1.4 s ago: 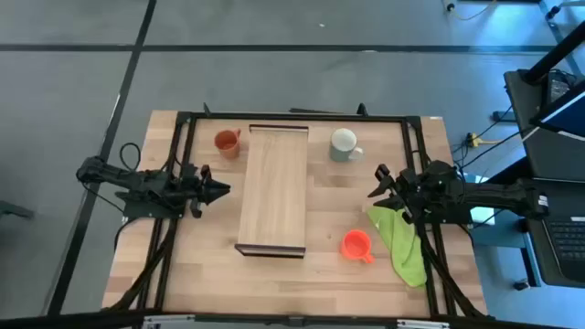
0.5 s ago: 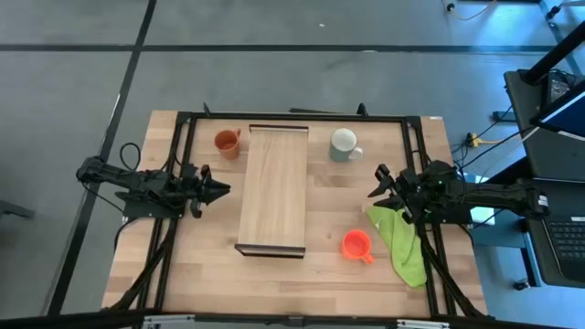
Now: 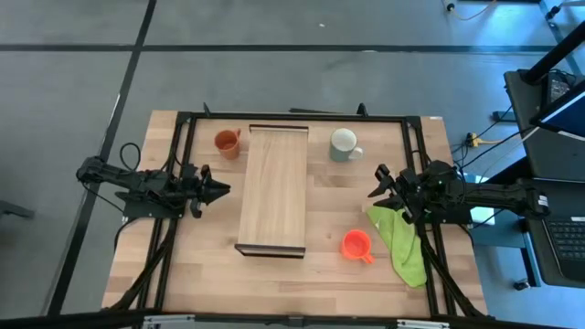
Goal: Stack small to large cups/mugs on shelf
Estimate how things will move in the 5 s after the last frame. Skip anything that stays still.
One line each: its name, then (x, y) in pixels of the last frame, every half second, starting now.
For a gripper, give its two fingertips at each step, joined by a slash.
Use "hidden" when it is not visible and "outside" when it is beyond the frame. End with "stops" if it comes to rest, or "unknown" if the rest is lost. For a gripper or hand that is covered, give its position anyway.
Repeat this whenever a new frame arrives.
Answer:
robot's left gripper: (230, 188)/(230, 191) (230, 188)/(230, 191) (230, 188)/(230, 191) (229, 179)/(229, 182) stops
robot's right gripper: (372, 203)/(368, 196) (372, 203)/(368, 196) (389, 163)/(387, 155) (384, 158)/(383, 148) (365, 98)/(369, 93) (358, 70)/(362, 65) (353, 70)/(357, 65) (376, 93)/(384, 91) (353, 107)/(360, 104) (359, 133)/(365, 128) (347, 130)/(353, 126)

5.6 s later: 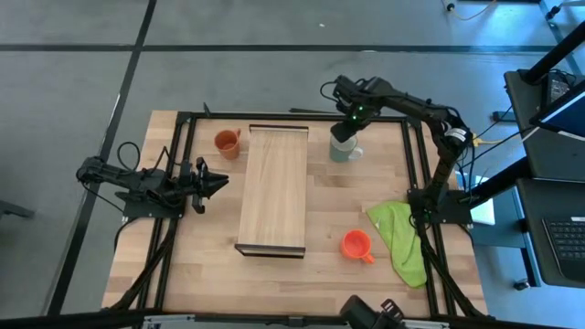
teal and white mug: (344, 145) (344, 145) (344, 145) (342, 145) (340, 145) (338, 145) (337, 143) (338, 144) (330, 153) (307, 162) (297, 156)
robot's right gripper: (347, 136)/(352, 132) (347, 132)/(352, 129) (345, 139)/(350, 135) (348, 136)/(349, 135) (345, 135)/(348, 134) (345, 134)/(346, 133) (345, 134)/(346, 134) (345, 134)/(345, 134) (338, 135)/(339, 134) (312, 148)/(312, 147) (300, 143)/(301, 142)

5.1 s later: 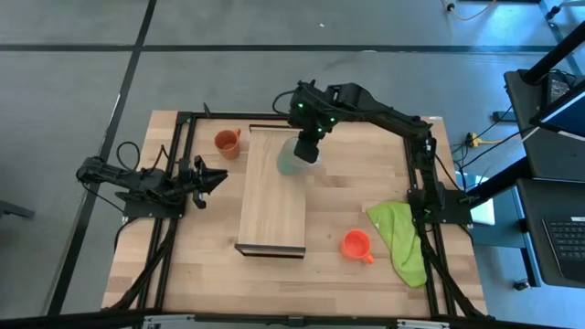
teal and white mug: (295, 155) (294, 150) (290, 150) (288, 150) (288, 150) (289, 150) (289, 150) (289, 150) (284, 150) (280, 150) (277, 150)
robot's right gripper: (299, 143)/(299, 141) (299, 136)/(300, 135) (295, 137)/(296, 135) (289, 134)/(290, 130) (283, 129)/(285, 125) (307, 116)/(310, 112) (312, 134)/(315, 130) (306, 146)/(308, 142) (299, 145)/(301, 141) stops

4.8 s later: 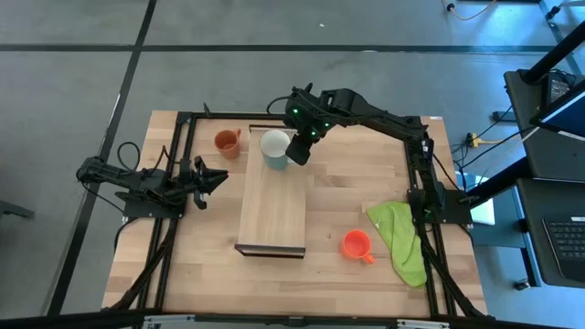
robot's left gripper: (228, 173)/(228, 176) (229, 178)/(228, 180) (203, 162)/(202, 165) (201, 160)/(199, 163) (192, 149)/(190, 152) (190, 153)/(188, 156) (194, 142)/(195, 144) (219, 163)/(220, 166) (216, 163)/(217, 166) (220, 159)/(221, 162) (227, 146)/(228, 149)
robot's right gripper: (294, 148)/(296, 144) (297, 141)/(300, 137) (300, 135)/(302, 131) (300, 135)/(303, 131) (300, 135)/(303, 131) (300, 133)/(303, 129) (299, 133)/(302, 129) (303, 122)/(306, 117) (319, 112)/(322, 107) (326, 107)/(329, 102) (331, 109)/(334, 103)

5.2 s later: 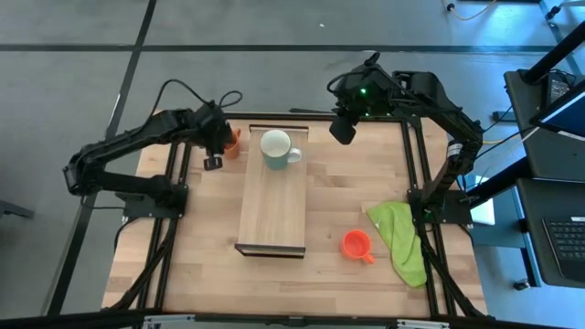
robot's left gripper: (226, 143)/(226, 147) (227, 147)/(227, 150) (225, 148)/(226, 151) (227, 151)/(228, 154) (223, 155)/(223, 158) (227, 155)/(227, 158) (227, 147)/(227, 150) stops
robot's right gripper: (333, 110)/(336, 105) (331, 106)/(334, 101) (334, 102)/(338, 97) (335, 102)/(338, 96) (334, 102)/(338, 97) (335, 100)/(339, 95) stops

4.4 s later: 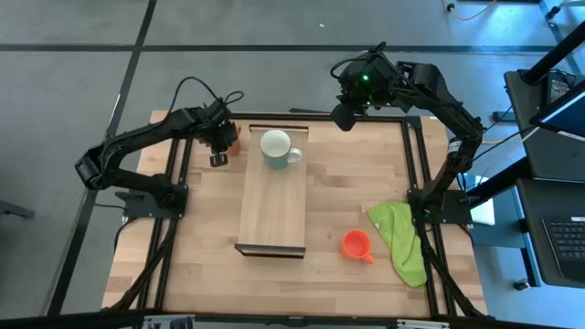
terracotta mug: (228, 142) (227, 142) (226, 142) (224, 142) (216, 136) (219, 150) (236, 181) (258, 182) (264, 183) (270, 183) (274, 184)
robot's left gripper: (228, 144)/(228, 147) (229, 148)/(229, 151) (228, 149)/(228, 150) (227, 148)/(227, 148) (215, 143)/(215, 143) (214, 161)/(214, 161) (226, 192)/(226, 192) (244, 193)/(244, 193) (258, 196)/(258, 196) (262, 190)/(261, 191) (260, 191)/(259, 191)
robot's right gripper: (338, 97)/(341, 92) (338, 97)/(341, 93) (338, 97)/(342, 93) (338, 97)/(342, 92) (345, 85)/(348, 80) (344, 77)/(348, 73) (342, 84)/(346, 81) (331, 94)/(335, 90) (329, 76)/(333, 73) (330, 73)/(333, 70) (331, 71)/(334, 68)

